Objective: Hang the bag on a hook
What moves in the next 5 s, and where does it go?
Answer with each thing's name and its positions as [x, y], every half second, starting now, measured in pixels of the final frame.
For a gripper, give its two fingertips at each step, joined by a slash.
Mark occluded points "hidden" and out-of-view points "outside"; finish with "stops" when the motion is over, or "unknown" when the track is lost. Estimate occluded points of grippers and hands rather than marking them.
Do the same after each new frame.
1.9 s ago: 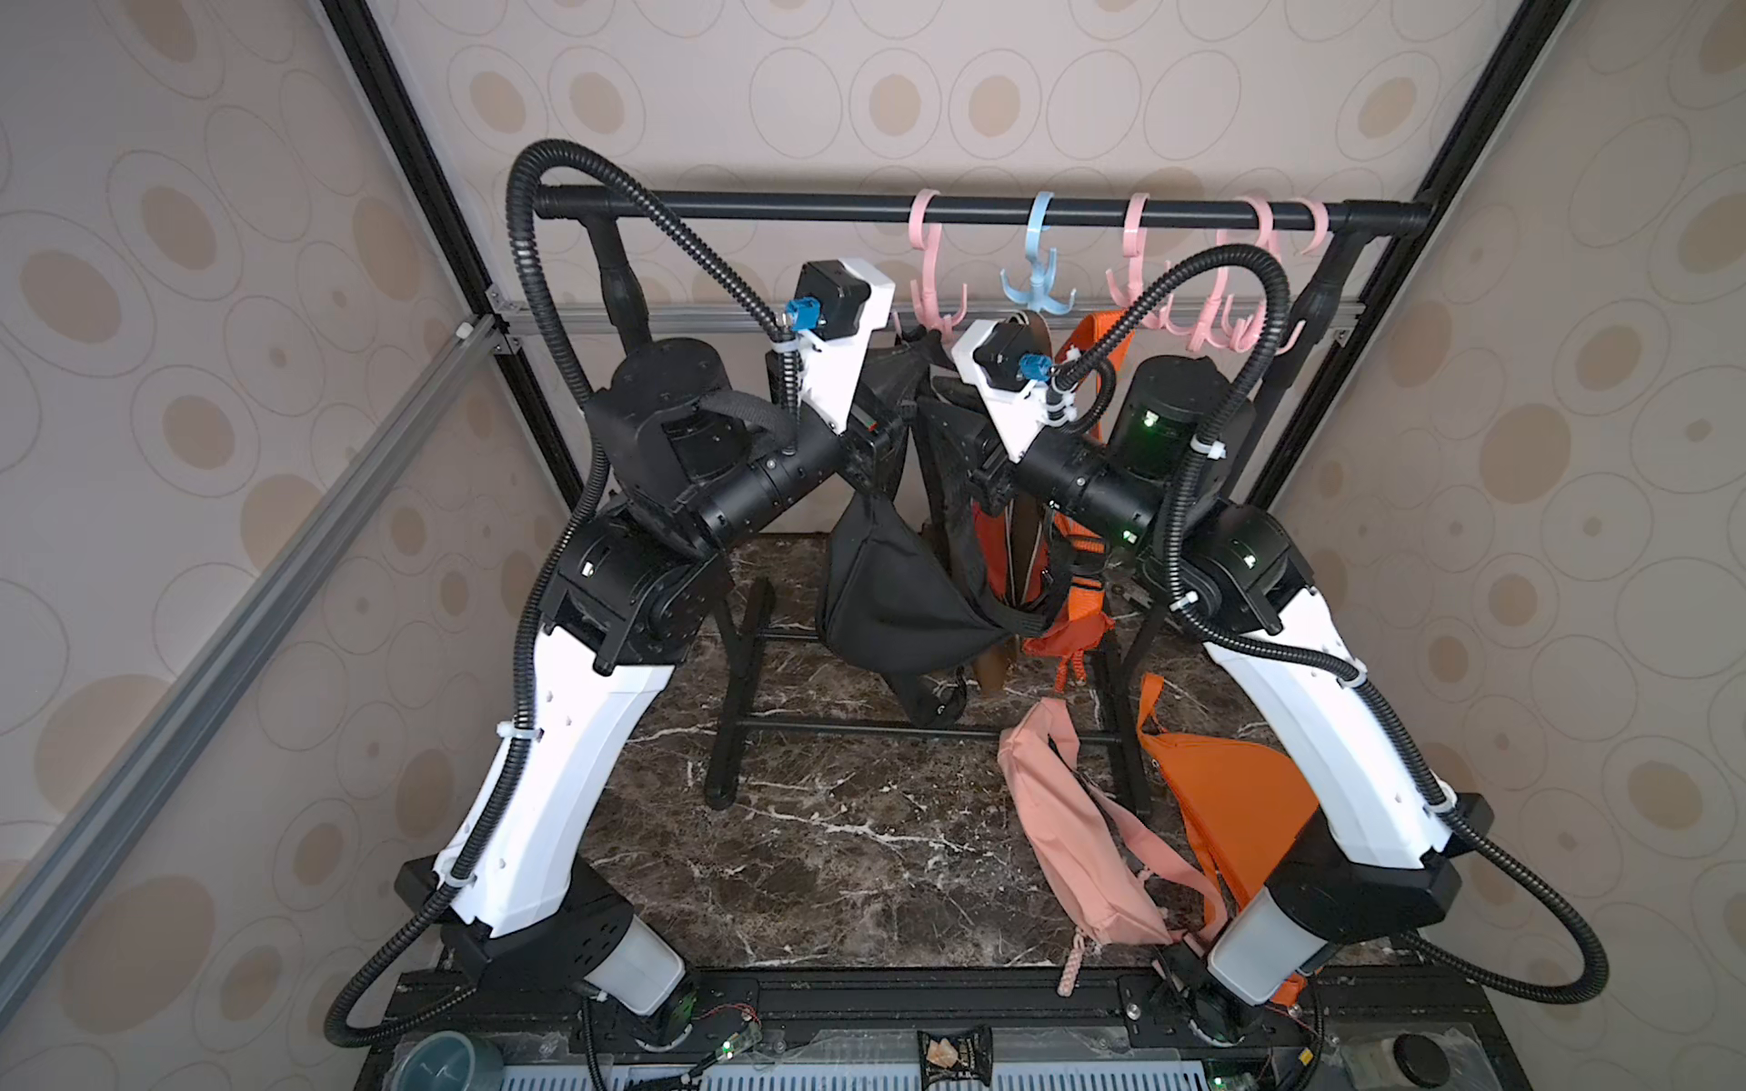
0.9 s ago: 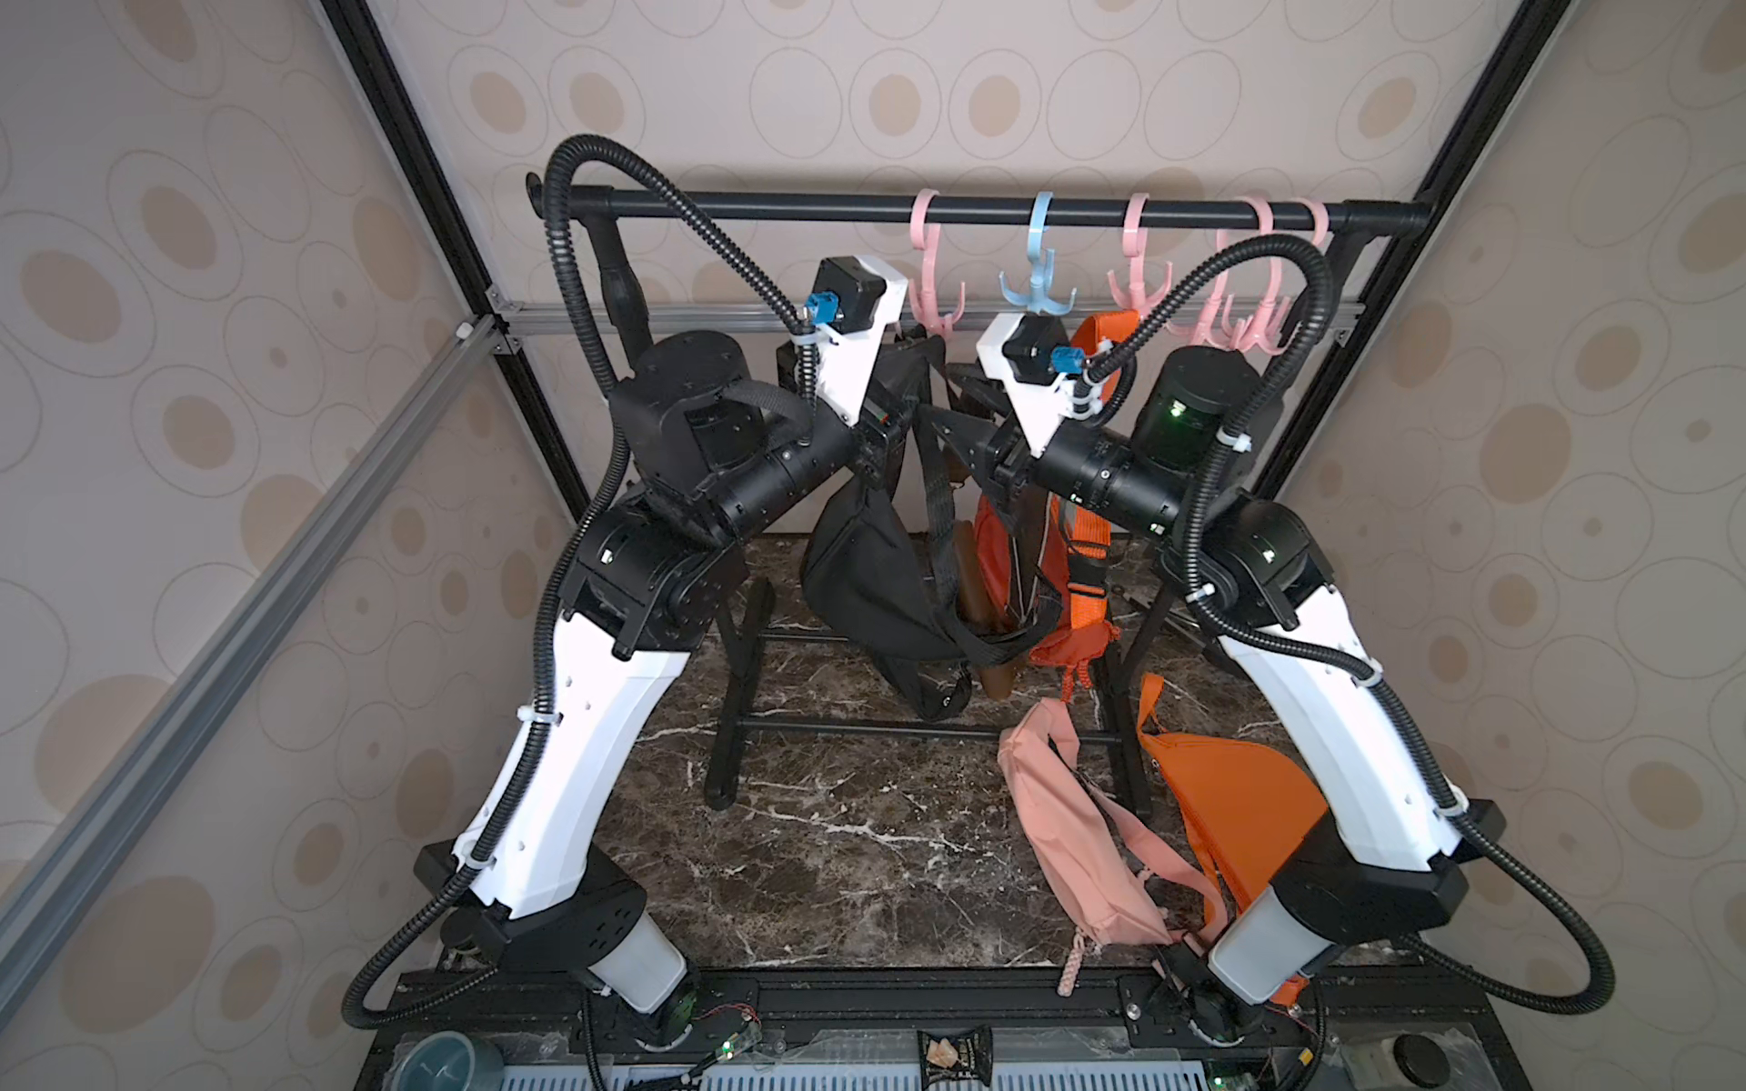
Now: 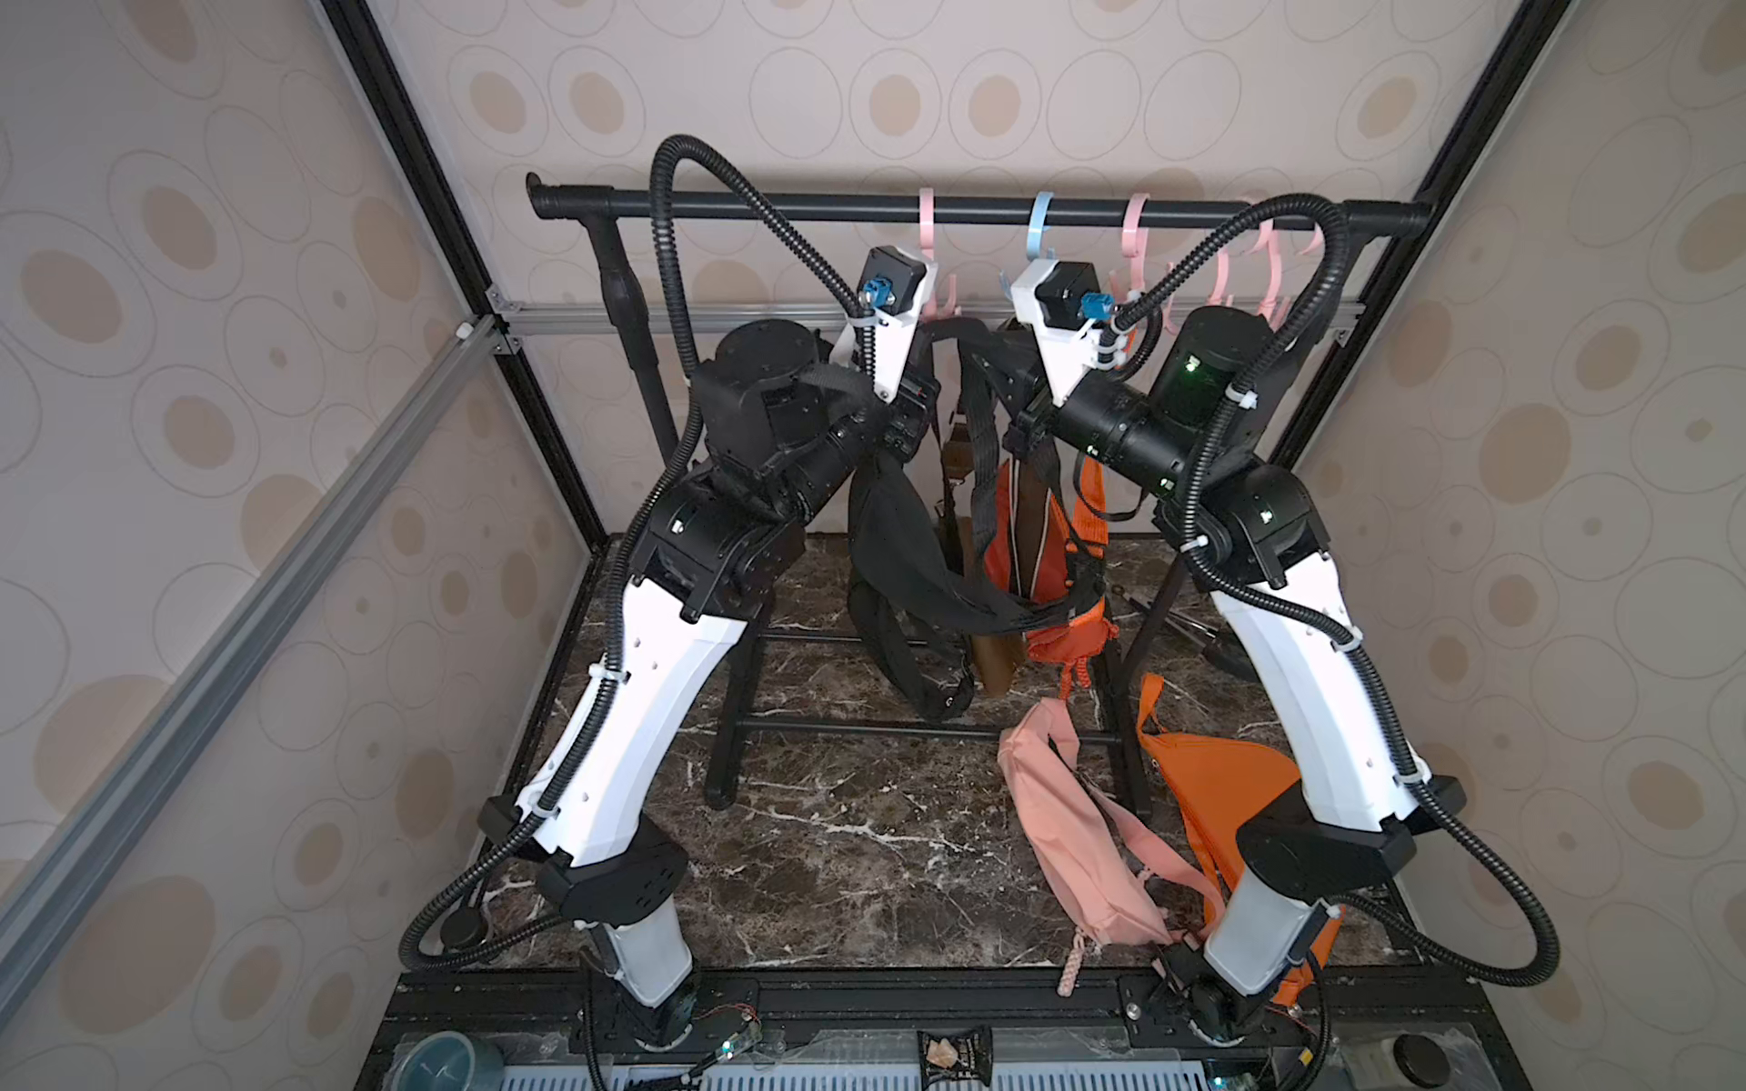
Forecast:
black sling bag: [919, 554] [917, 537] [913, 545] [901, 558] [887, 570] stops
robot's left gripper: [917, 328]/[917, 328] [912, 306]/[912, 306] [911, 326]/[911, 326] [894, 359]/[894, 359] [846, 379]/[885, 393] [739, 444]/[840, 466] [731, 530]/[822, 542] [715, 592]/[803, 598] [708, 600]/[796, 603] stops
robot's right gripper: [965, 337]/[965, 337] [971, 306]/[971, 306] [962, 319]/[962, 319] [949, 355]/[958, 343] [968, 367]/[1001, 327] [1032, 338]/[1077, 315] [1056, 362]/[1109, 342] [1110, 307]/[1179, 291] [1074, 315]/[1140, 300] [1096, 340]/[1159, 322] [1076, 292]/[1146, 272]

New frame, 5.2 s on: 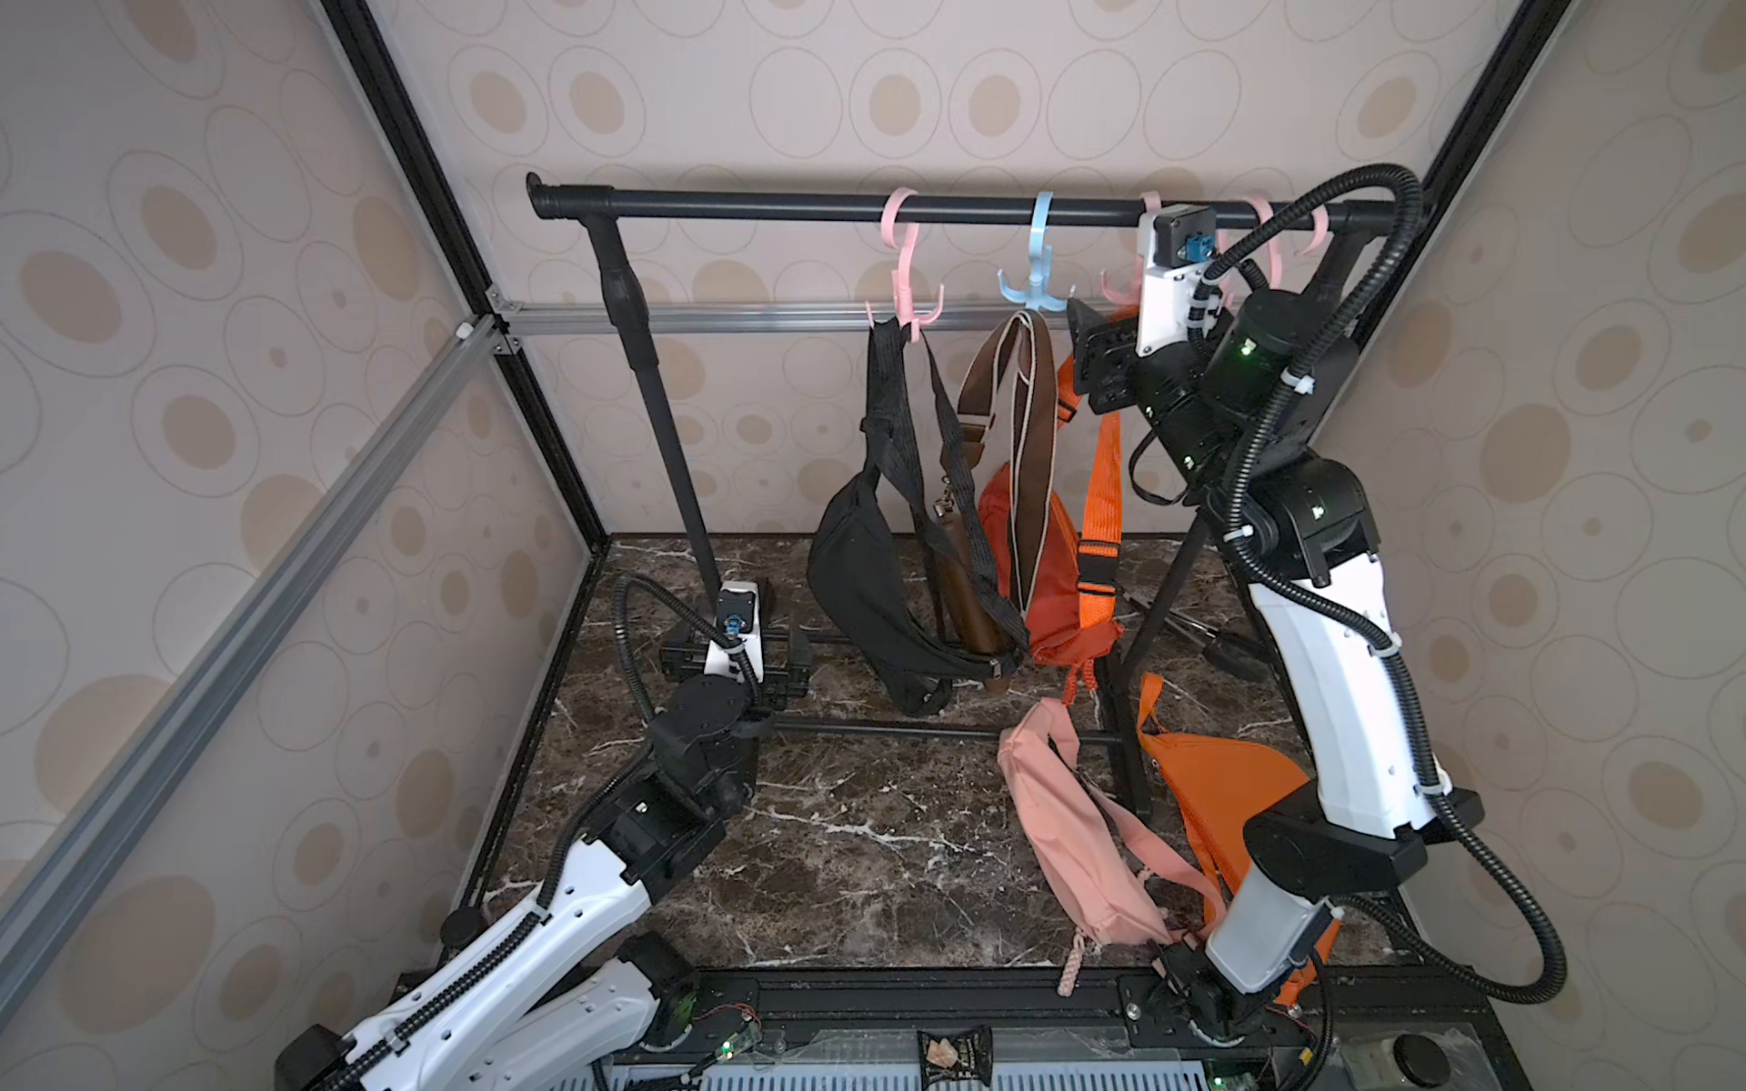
black sling bag: [887, 567] [888, 567] [889, 567] [887, 567] [887, 567] [885, 567] [828, 567] [778, 567] stops
brown bag with striped strap: [985, 532] [979, 530] [976, 530] [985, 532] [984, 532] [955, 532] [892, 530] [832, 532] stops
red-orange bag with black buckle: [1053, 551] [1057, 541] [1058, 538] [1058, 552] [1057, 550] [1019, 536] [947, 532] [888, 537] stops
pink hook: [903, 267] [903, 267] [903, 267] [903, 267] [903, 267] [899, 267] [844, 266] [771, 265] [750, 265] stops
blue hook: [1037, 262] [1037, 262] [1037, 262] [1037, 262] [1037, 262] [988, 260] [906, 257] [830, 256] [808, 256] stops
pink hook: [1146, 267] [1144, 267] [1142, 267] [1150, 267] [1151, 267] [1063, 264] [970, 260] [901, 259] stops
robot's left gripper: [703, 607]/[791, 610] [702, 607]/[790, 610] [699, 606]/[787, 609] [698, 606]/[787, 609] [698, 606]/[787, 609] [690, 607]/[781, 609] [684, 608]/[775, 608] [677, 608]/[769, 606] [680, 609]/[771, 608] [697, 608]/[786, 611] [740, 602]/[825, 615]
robot's right gripper: [1071, 302]/[1141, 282] [1064, 336]/[1130, 316] [1113, 397]/[1182, 376] [1087, 414]/[1154, 396] [1101, 392]/[1127, 385] [1015, 377]/[1015, 377] [918, 367]/[918, 367] [834, 401]/[834, 401] [836, 473]/[891, 424] [976, 547]/[1049, 506] [1027, 710]/[1095, 693]

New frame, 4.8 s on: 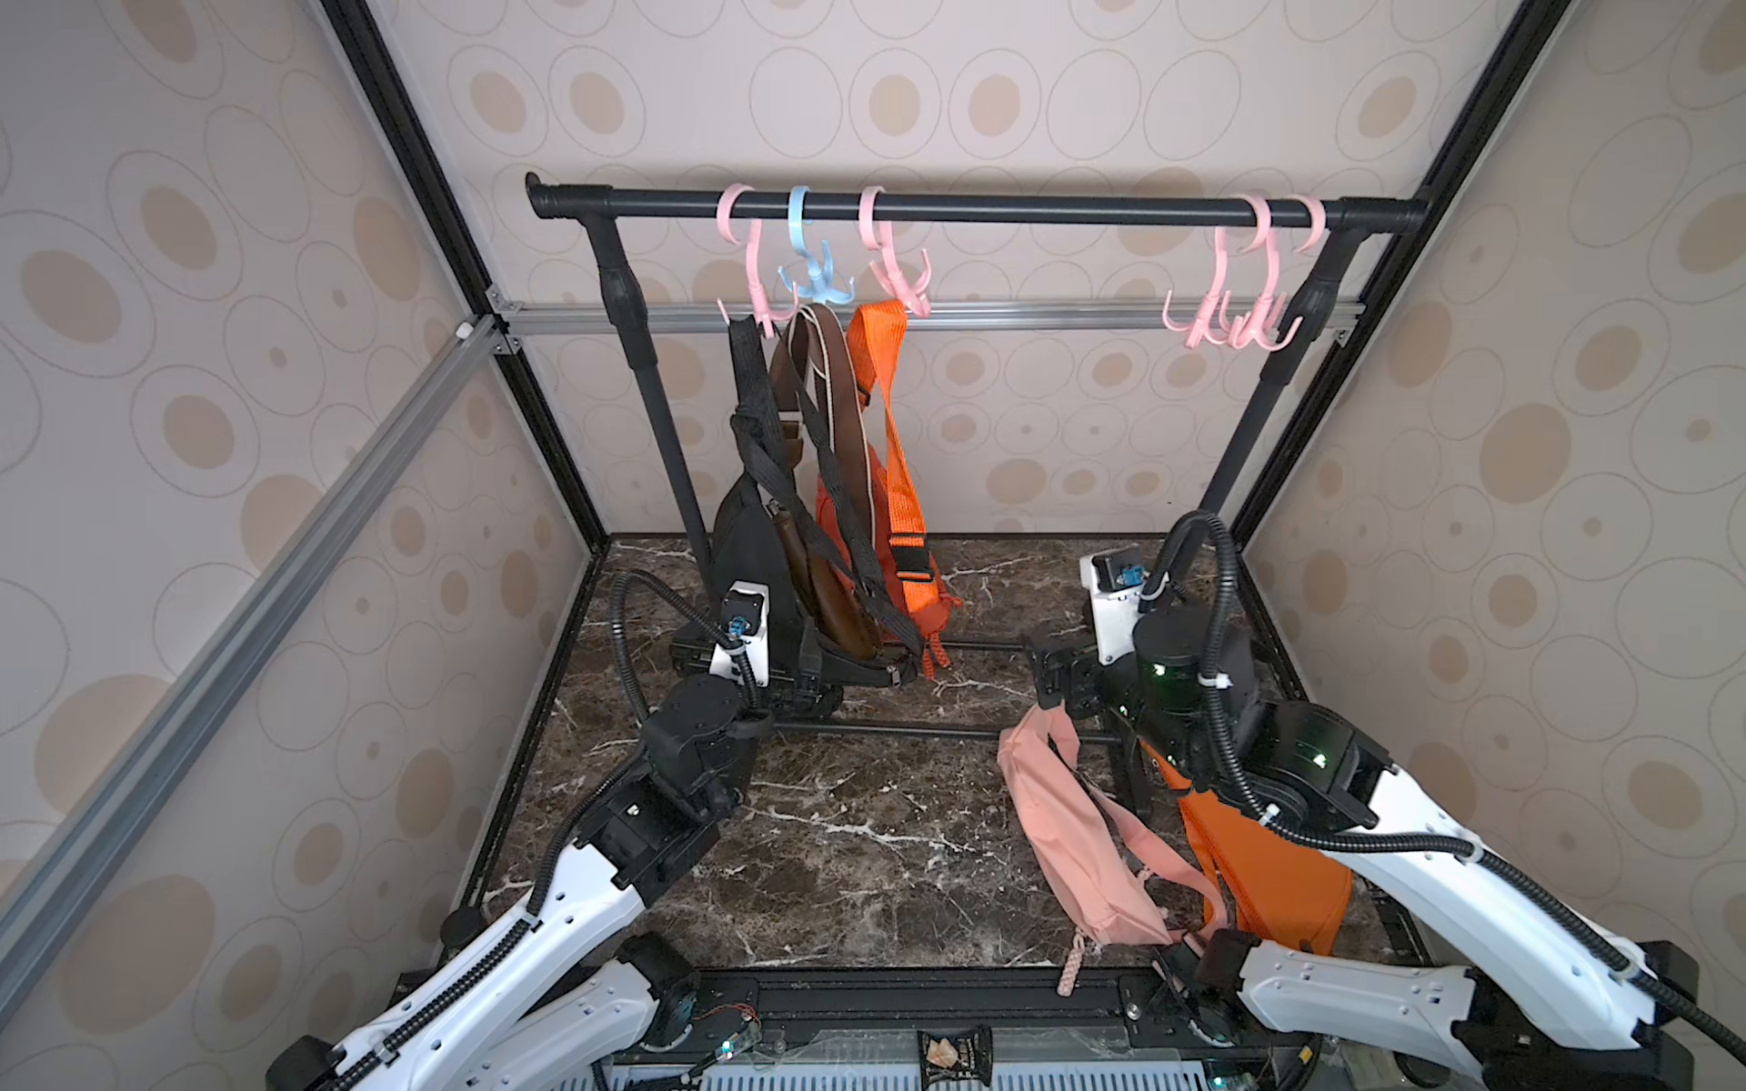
pink sling bag: [1088, 840] [1088, 843] [1067, 849] [957, 858] [954, 836] [986, 779] [1018, 723] [1003, 714] [995, 725] [1001, 726] [992, 641]
robot's left gripper: [722, 606]/[808, 616] [758, 618]/[839, 633] [786, 664]/[860, 678] [797, 694]/[867, 709] [815, 696]/[880, 729] [802, 675]/[867, 728] [865, 709]/[911, 777] [902, 712]/[920, 772] [930, 737]/[940, 775] [932, 741]/[932, 741] [885, 600]/[886, 600]
robot's right gripper: [1025, 634]/[1098, 612] [1021, 790]/[1084, 776] [1002, 822]/[1017, 819] [919, 808]/[919, 808] [938, 793]/[938, 793] [1000, 723]/[1000, 722] [1080, 688]/[1080, 687] [1057, 704]/[1057, 703] [1056, 717]/[1056, 716] [1063, 723]/[1063, 722] [1081, 674]/[1100, 654]

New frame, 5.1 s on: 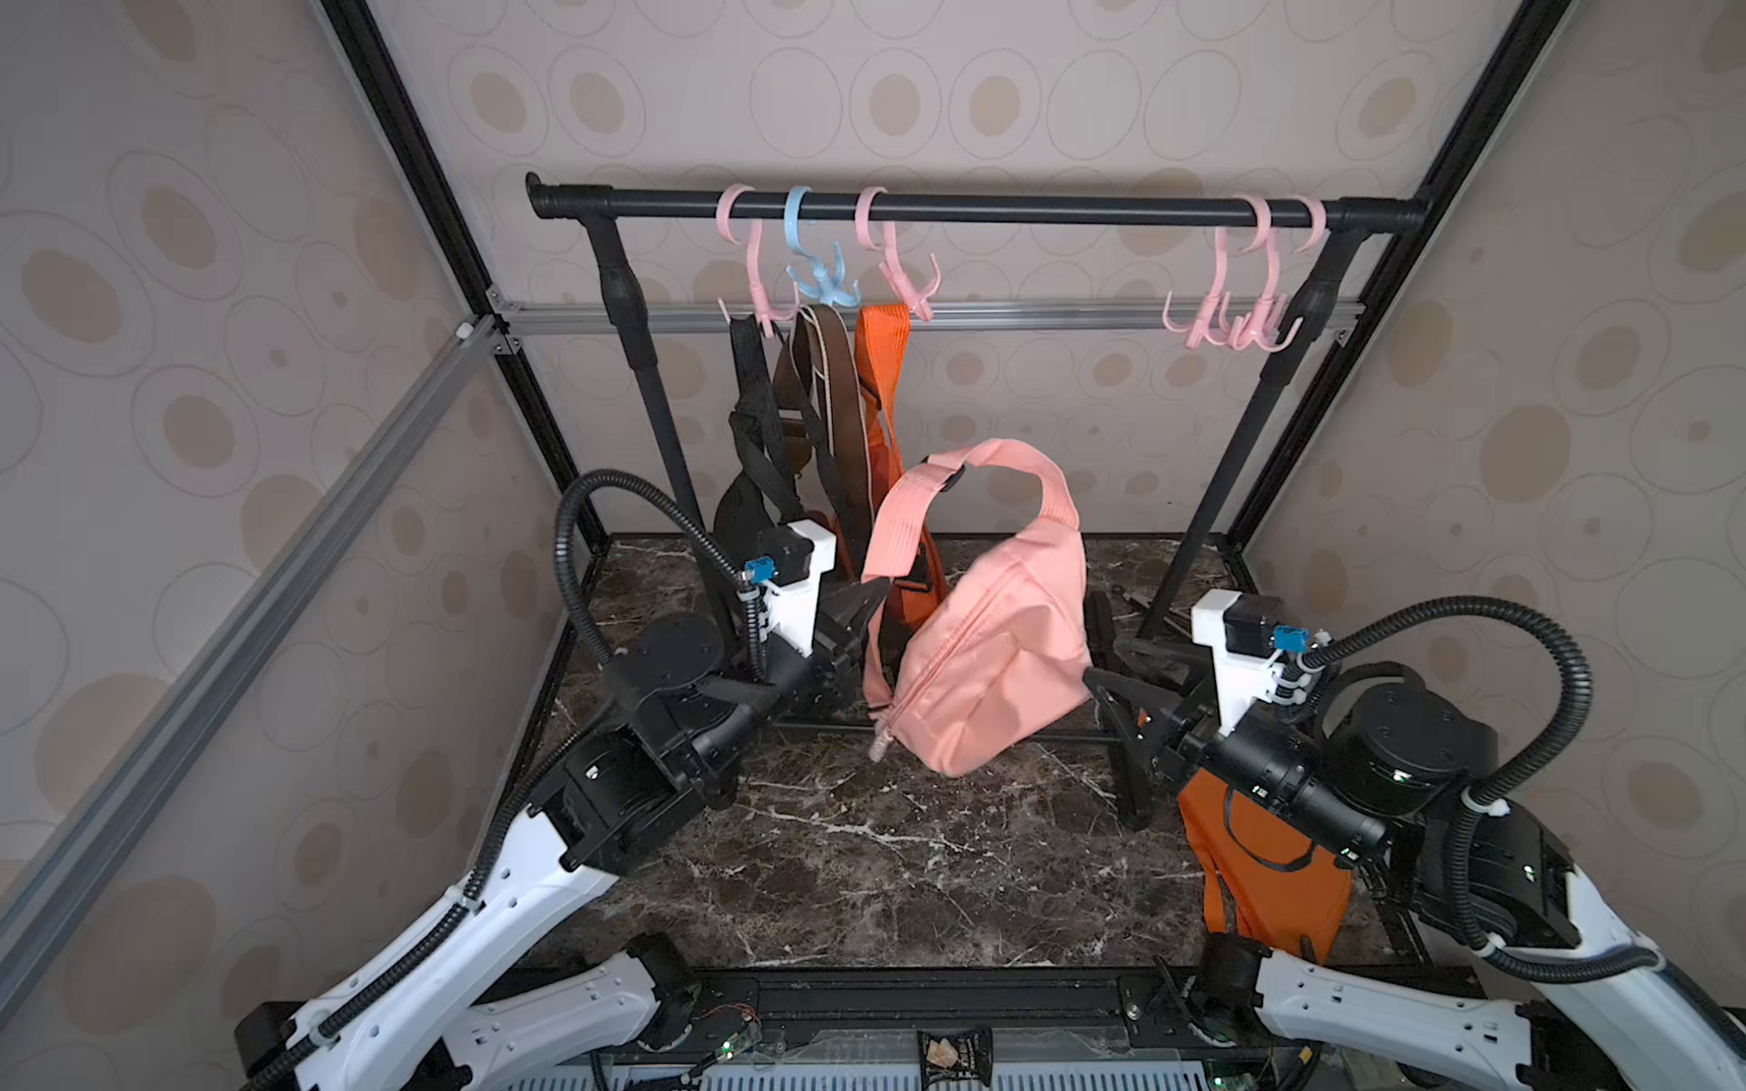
pink sling bag: [990, 627] [1000, 709] [1093, 687] [1026, 706] [1007, 696] [1019, 694] [1047, 704] [1097, 708] [1095, 658] [1168, 542] [1147, 524]
robot's left gripper: [891, 583]/[891, 583] [1038, 526]/[1038, 526] [1113, 496]/[1113, 496] [1050, 480]/[1050, 480] [1029, 468]/[1029, 468] [1048, 481]/[1048, 481] [1036, 489]/[1044, 499] [1028, 582]/[1068, 658] [1073, 552]/[1073, 552] [1126, 362]/[1126, 362] [1106, 355]/[1107, 355]
robot's right gripper: [1089, 668]/[1115, 644] [1111, 607]/[1162, 556] [1057, 583]/[1118, 521] [1070, 614]/[1127, 545] [1032, 593]/[1084, 520] [1014, 568]/[1063, 507] [1038, 515]/[1039, 515] [1101, 472]/[1102, 471] [1172, 439]/[1173, 439] [1315, 307]/[1317, 306] [1280, 283]/[1281, 283]

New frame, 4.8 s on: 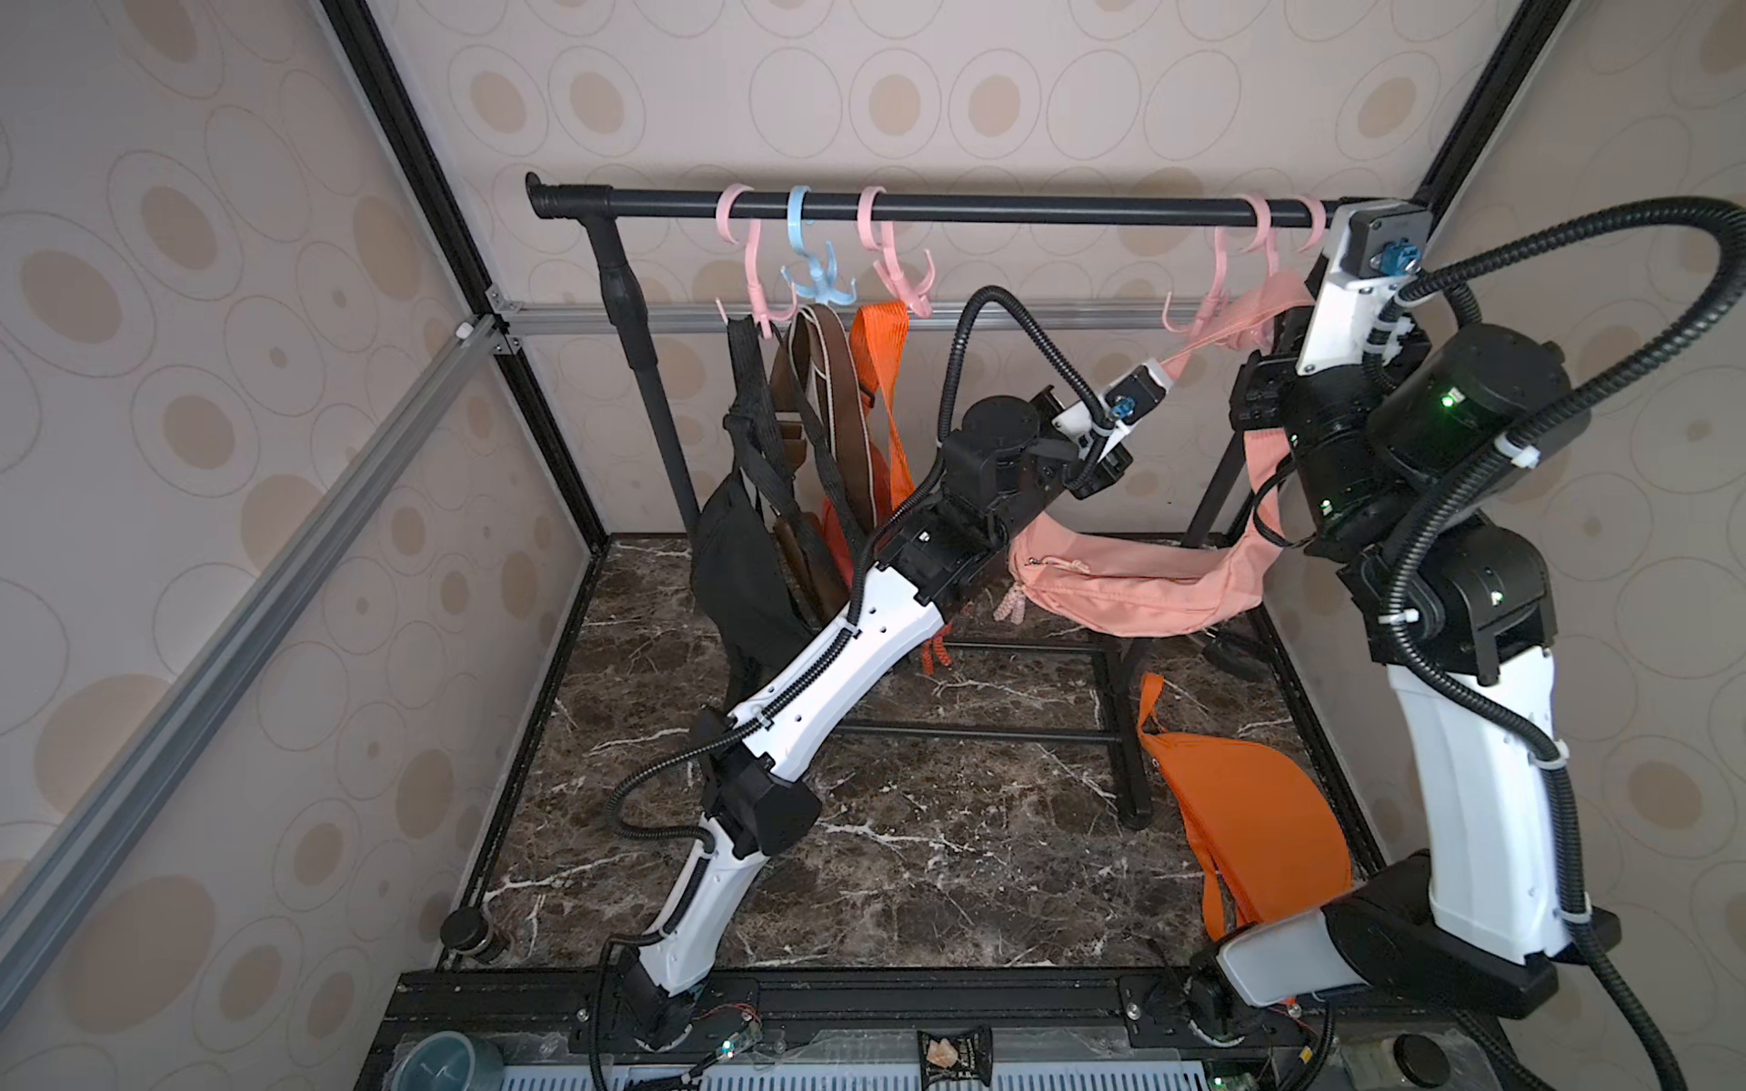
pink sling bag: [1151, 532] [1137, 507] [1103, 482] [1103, 510] [1103, 538] [1120, 552] [1115, 545] [1121, 551] [1140, 562] [1129, 559] [1085, 554]
pink hook: [1222, 275] [1222, 275] [1205, 269] [1218, 272] [1229, 271] [1228, 268] [1230, 267] [1230, 267] [1228, 267] [1223, 267] [1150, 264]
robot's left gripper: [1120, 380]/[1120, 380] [1100, 318]/[1101, 318] [1054, 308]/[1054, 308] [1066, 338]/[1066, 338] [1084, 385]/[1089, 390] [1087, 419]/[1113, 444] [1076, 405]/[1117, 441] [1069, 354]/[1124, 402] [1038, 378]/[1117, 443] [965, 404]/[1057, 458] [937, 440]/[1025, 492]
robot's right gripper: [1287, 288]/[1288, 288] [1292, 259]/[1293, 259] [1226, 278]/[1227, 278] [1226, 319]/[1227, 319] [1212, 348]/[1213, 348] [1194, 353]/[1196, 353] [1168, 382]/[1208, 382] [1222, 396]/[1291, 405] [1248, 405]/[1314, 421] [1165, 317]/[1233, 320] [1100, 312]/[1166, 307]

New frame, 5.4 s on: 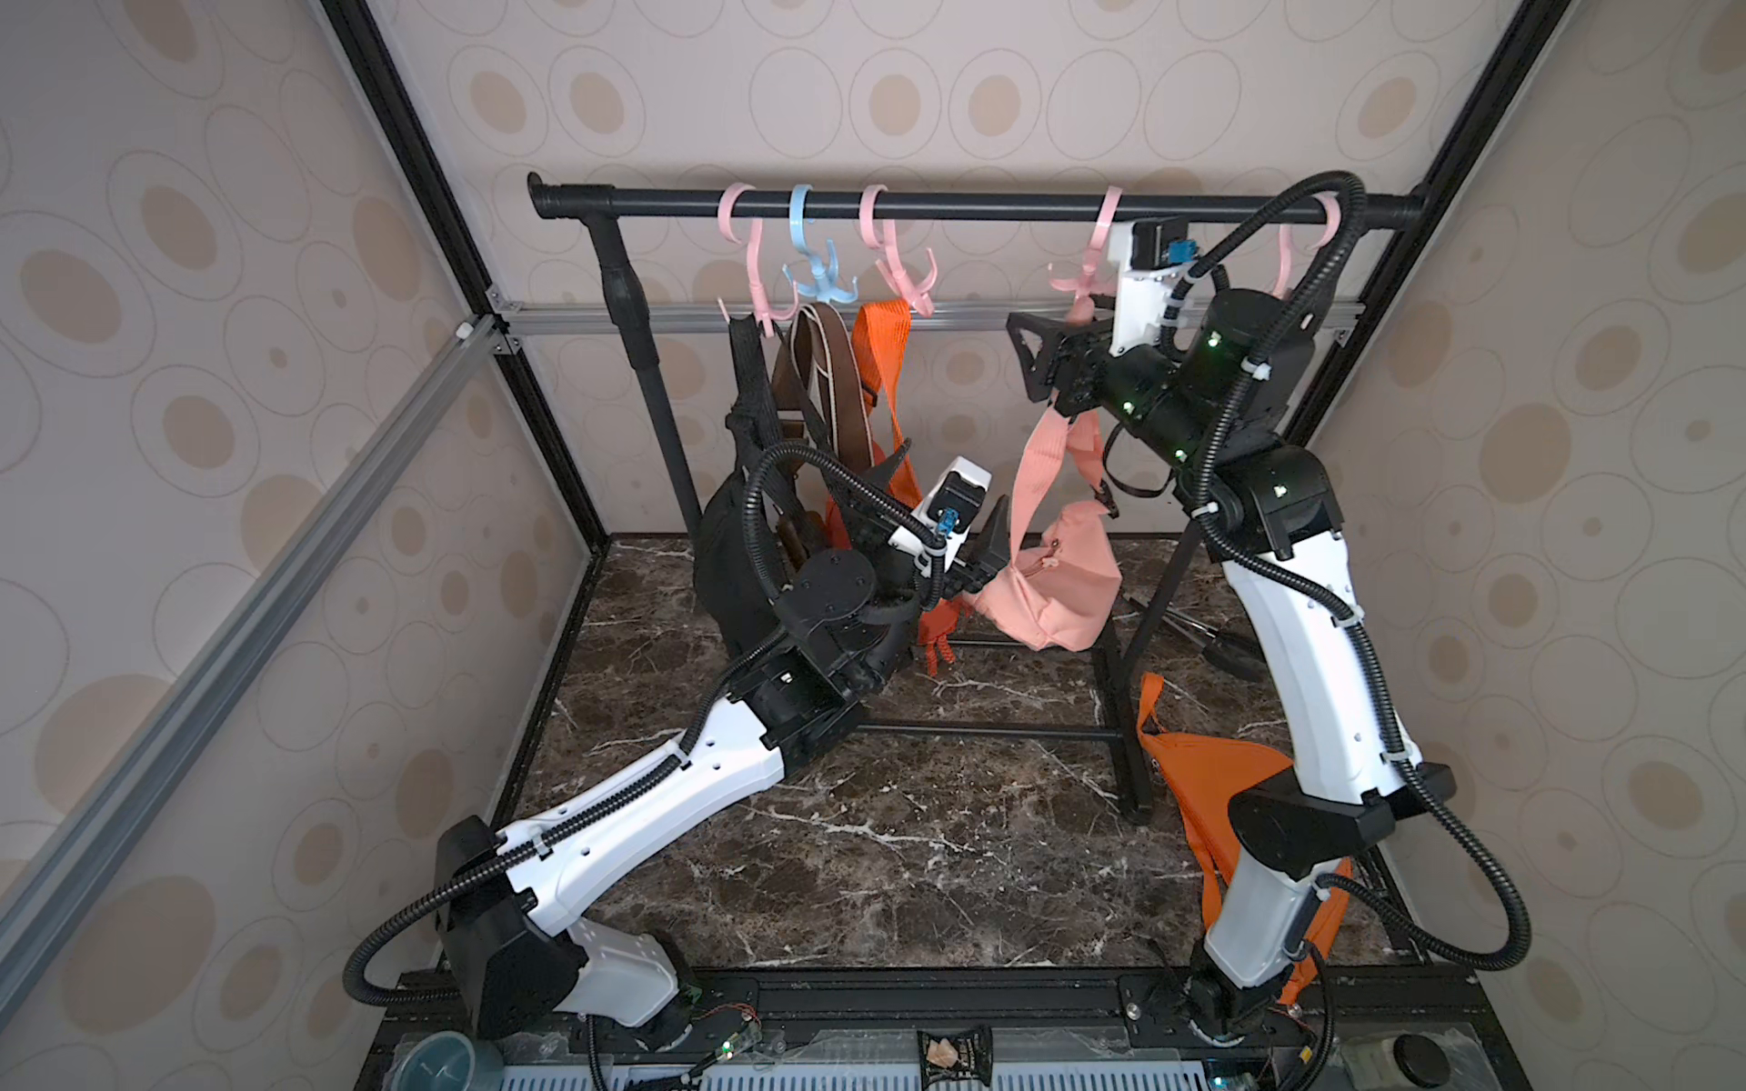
pink sling bag: [1050, 551] [1021, 551] stops
orange crescent bag: [1252, 832] [1252, 832] [1252, 832] [1252, 832] [1252, 832] [1252, 832] [1252, 832] [1249, 830] [1206, 800] [1131, 771] [1108, 794]
pink hook: [1091, 262] [1060, 258] [1047, 256] stops
robot's left gripper: [919, 446]/[1007, 497] [888, 442]/[981, 487] [870, 466]/[962, 510] [879, 542]/[963, 590] [865, 591]/[944, 640] [862, 606]/[938, 655] [863, 611]/[938, 660] [863, 612]/[937, 662] [887, 630]/[955, 689] [992, 697]/[1032, 782] [1034, 727]/[1070, 821]
robot's right gripper: [1010, 317]/[1071, 301] [986, 376]/[1058, 346] [1045, 447]/[1129, 411] [1230, 568]/[1332, 580] [1136, 712]/[1207, 724] [1133, 717]/[1174, 730] [1132, 716]/[1155, 725] [1146, 720]/[1146, 720] [1213, 658]/[1213, 658] [1215, 605]/[1215, 605] [1191, 611]/[1191, 611]

